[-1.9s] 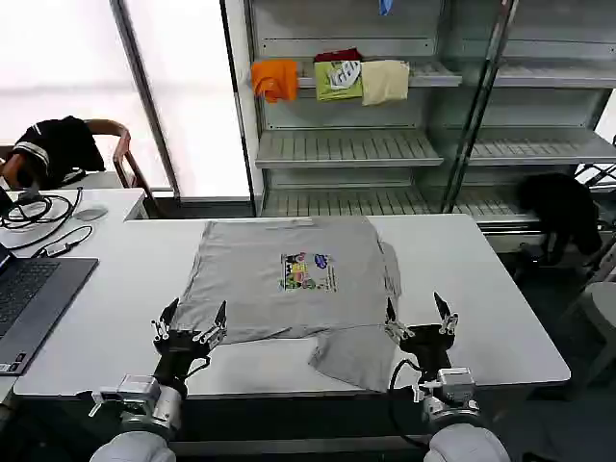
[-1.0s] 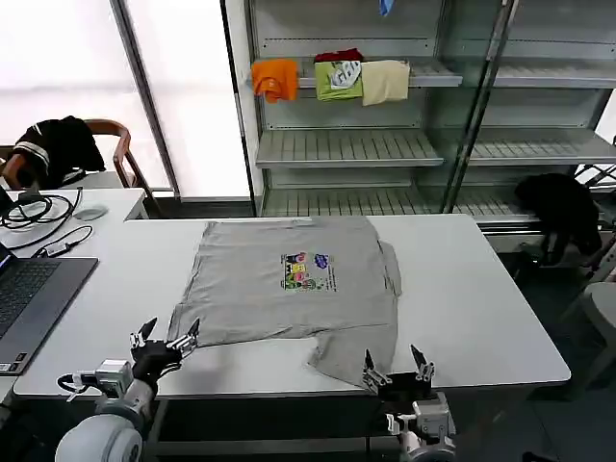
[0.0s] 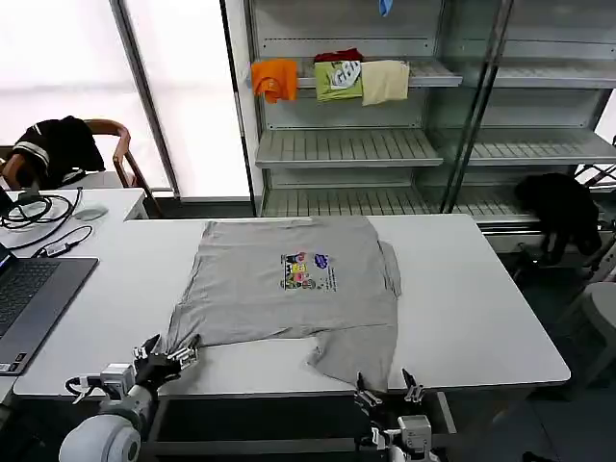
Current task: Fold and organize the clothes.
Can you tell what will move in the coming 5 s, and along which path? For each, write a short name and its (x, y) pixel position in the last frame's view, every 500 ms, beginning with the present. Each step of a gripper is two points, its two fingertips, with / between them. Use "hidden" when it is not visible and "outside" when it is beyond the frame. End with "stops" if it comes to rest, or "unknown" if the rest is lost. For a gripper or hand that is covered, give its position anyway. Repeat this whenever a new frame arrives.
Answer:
gray printed shirt: (296, 291) (296, 291) (298, 289) (298, 285) (297, 277) (294, 263) (293, 258) stops
robot's left gripper: (162, 334)/(196, 334) (186, 341)/(187, 341) (193, 341)/(194, 341) (197, 323)/(198, 323) (194, 291)/(195, 290) (198, 261)/(199, 261) (207, 251)/(207, 251) (204, 252)/(209, 252) (188, 254)/(217, 252) (184, 255)/(214, 254) (184, 264)/(214, 264)
robot's right gripper: (362, 370)/(398, 365) (377, 374)/(377, 374) (373, 365)/(373, 365) (375, 334)/(375, 334) (382, 285)/(382, 285) (381, 241)/(381, 241) (371, 227)/(371, 227) (350, 233)/(377, 229) (343, 227)/(371, 226) (351, 232)/(379, 232) (378, 248)/(409, 246)

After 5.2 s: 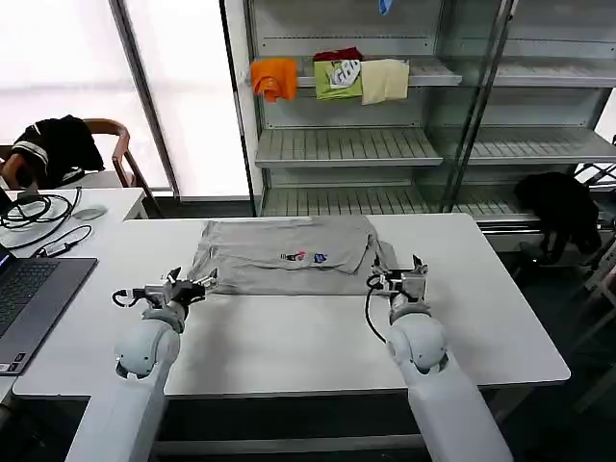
gray printed shirt: (293, 256) (293, 256) (293, 257) (293, 258) (297, 264) (304, 276) (308, 297) (309, 313) (309, 319) stops
robot's left gripper: (184, 267)/(214, 267) (184, 276)/(214, 277) (186, 280)/(198, 280) (194, 288)/(194, 288) (199, 291)/(199, 291) (198, 292)/(199, 292) (195, 314)/(196, 314) (193, 343)/(194, 343) (174, 356)/(210, 357) (170, 357)/(206, 359) (170, 315)/(208, 318)
robot's right gripper: (381, 256)/(413, 255) (381, 272)/(413, 270) (385, 281)/(403, 280) (391, 291)/(391, 291) (392, 297)/(392, 297) (404, 301)/(404, 301) (410, 326)/(410, 326) (420, 352)/(420, 352) (404, 357)/(441, 357) (412, 346)/(450, 347) (411, 299)/(451, 299)

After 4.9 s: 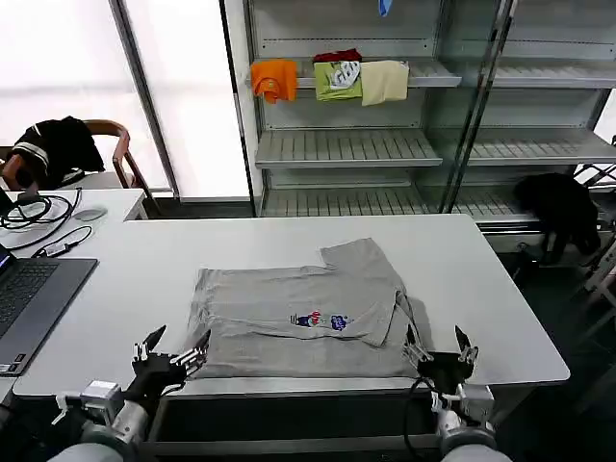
robot's left gripper: (168, 327)/(206, 329) (186, 275)/(221, 281) (202, 244)/(232, 248) (203, 245)/(231, 247) (196, 255)/(223, 257) (192, 262)/(219, 264) (204, 270)/(205, 270) (210, 275)/(211, 275) (209, 272)/(210, 272) (202, 261)/(203, 261) (205, 265)/(205, 265)
robot's right gripper: (412, 312)/(452, 313) (394, 252)/(430, 250) (373, 213)/(404, 210) (365, 215)/(392, 213) (360, 229)/(387, 228) (357, 234)/(383, 232) (367, 240)/(368, 240) (372, 246)/(372, 246) (375, 240)/(375, 240) (375, 219)/(375, 219) (387, 229)/(387, 229)

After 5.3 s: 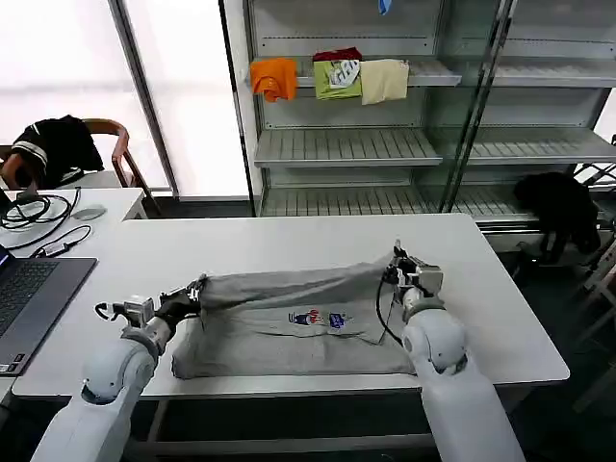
gray printed shirt: (307, 320) (307, 332) (307, 337) (307, 338) (307, 338) (307, 338) (307, 338) (305, 338) (219, 331) (151, 323) (171, 323)
robot's left gripper: (204, 277)/(204, 277) (204, 290)/(205, 290) (204, 304)/(204, 304) (189, 312)/(220, 319) (178, 312)/(211, 316) (181, 318)/(213, 317) (201, 326)/(202, 326) (200, 327)/(201, 327) (148, 309)/(149, 309) (33, 275)/(34, 275) (112, 277)/(113, 277)
robot's right gripper: (398, 246)/(398, 246) (416, 282)/(416, 282) (419, 308)/(419, 308) (402, 317)/(436, 316) (412, 298)/(449, 297) (414, 288)/(452, 286) (415, 282)/(453, 281) (418, 274)/(457, 273) (418, 268)/(456, 267) (413, 267)/(451, 266) (427, 273)/(466, 273)

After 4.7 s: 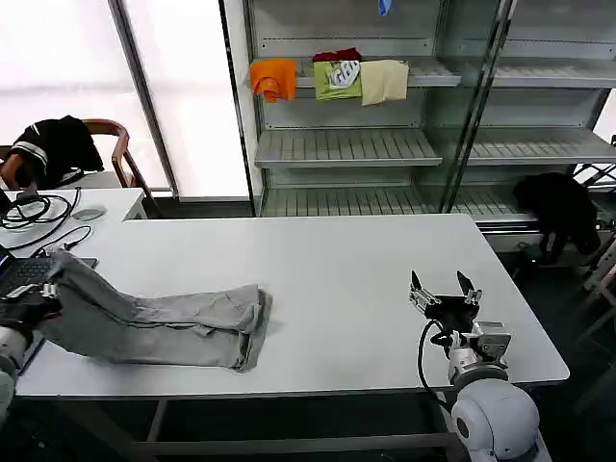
gray printed shirt: (146, 321) (187, 325) (199, 326) (203, 327) (210, 327) stops
robot's left gripper: (49, 270)/(49, 270) (150, 282)/(150, 282) (214, 295)/(214, 295) (241, 299)/(242, 299) (242, 303)/(272, 311) (268, 308)/(298, 313) (236, 288)/(265, 288) (151, 292)/(180, 286) (139, 306)/(167, 298) (150, 314)/(179, 307) (172, 315)/(173, 315)
robot's right gripper: (417, 268)/(456, 268) (433, 279)/(473, 280) (443, 292)/(484, 294) (440, 303)/(480, 306) (435, 305)/(475, 307) (431, 301)/(470, 303) (422, 295)/(460, 295) (414, 290)/(451, 290) (412, 292)/(450, 292) stops

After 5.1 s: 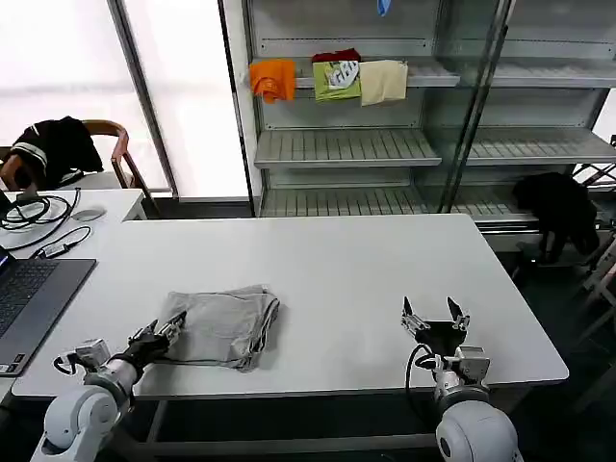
gray printed shirt: (212, 327) (207, 328) (157, 321) (107, 313) (110, 311) (205, 305) (265, 309) (273, 313) (280, 316) stops
robot's left gripper: (173, 316)/(174, 316) (172, 318)/(172, 317) (125, 306)/(125, 306) (41, 278)/(42, 278) (88, 287)/(88, 287) (224, 287)/(224, 287) (283, 290)/(313, 298) (313, 286)/(343, 292) (274, 268)/(305, 273) (203, 254)/(237, 257) (174, 258)/(208, 259)
robot's right gripper: (409, 294)/(446, 294) (410, 292)/(447, 292) (408, 290)/(445, 290) (411, 289)/(448, 289) (412, 294)/(449, 294) (417, 301)/(454, 302) (410, 304)/(446, 304) (397, 301)/(432, 301) (369, 299)/(401, 302) (333, 301)/(363, 305) (328, 315)/(335, 316)

